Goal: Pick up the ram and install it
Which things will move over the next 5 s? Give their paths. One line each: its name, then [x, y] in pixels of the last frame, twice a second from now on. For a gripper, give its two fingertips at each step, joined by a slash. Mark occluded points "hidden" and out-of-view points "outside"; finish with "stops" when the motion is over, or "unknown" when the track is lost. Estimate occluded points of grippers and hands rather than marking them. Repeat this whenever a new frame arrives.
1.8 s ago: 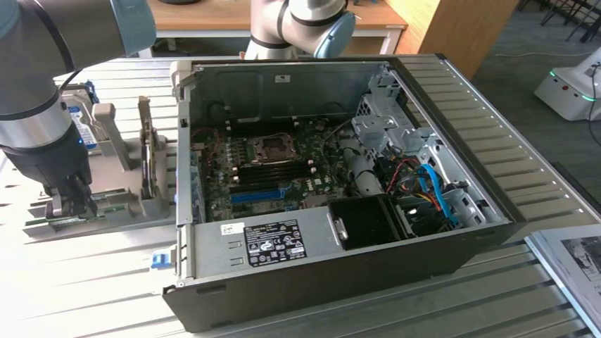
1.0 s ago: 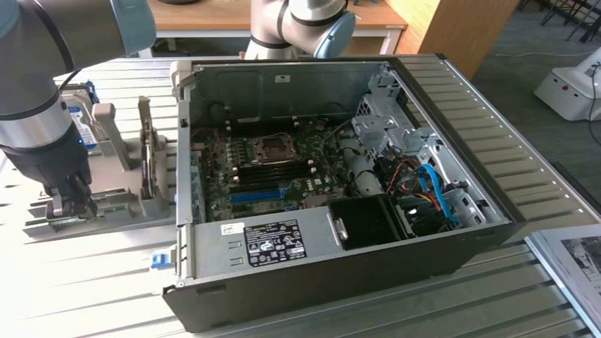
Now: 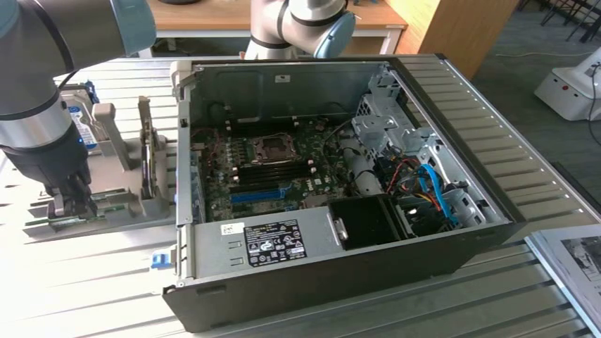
green RAM stick: [75, 217] [74, 216] [74, 215] [73, 214] [72, 213] [71, 212] [70, 210] [69, 208] [65, 204] [63, 201] [60, 198]
black two-finger gripper: [85, 216]/[85, 213] [85, 215]/[85, 212] [84, 214]/[84, 211] [83, 213]/[83, 210] [83, 211]/[83, 209] [82, 210]/[82, 207] [80, 208]/[80, 205] [79, 206]/[79, 203] [76, 202]/[76, 199] [74, 198]/[74, 195] [71, 195]/[71, 192]

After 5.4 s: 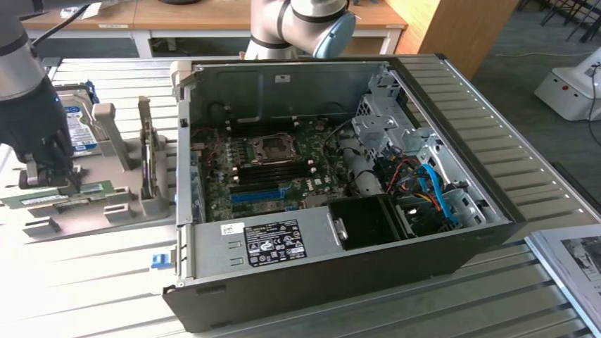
green RAM stick: [58, 195] [56, 192] [54, 188] [52, 185] [51, 183] [48, 180] [46, 178] [44, 176] [42, 173] [40, 170] [38, 167]
black two-finger gripper: [69, 192]/[69, 190] [66, 189]/[66, 186] [64, 185]/[64, 182] [61, 181]/[61, 178] [59, 179]/[59, 177] [57, 177]/[57, 175] [56, 175]/[56, 172] [54, 173]/[54, 170] [52, 170]/[52, 167] [50, 167]/[50, 164] [48, 164]/[48, 161]

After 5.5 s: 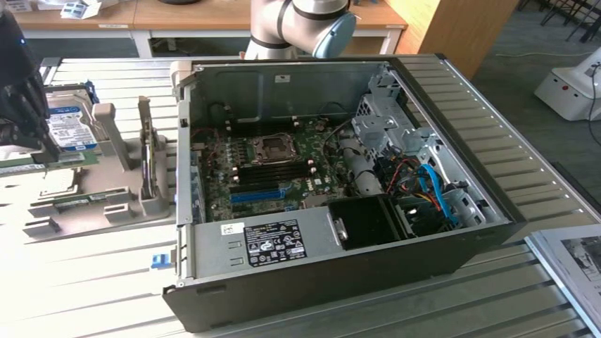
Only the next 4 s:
green RAM stick: [36, 164] [32, 160] [29, 155] [26, 151] [23, 146] [19, 142] [16, 137] [12, 132] [9, 127]
black two-finger gripper: [46, 161]/[46, 158] [43, 156]/[43, 153] [39, 151]/[39, 148] [35, 146]/[35, 144] [32, 142]/[32, 139] [29, 137]/[29, 134] [25, 132]/[25, 130] [22, 128]/[22, 125] [18, 122]/[18, 119]

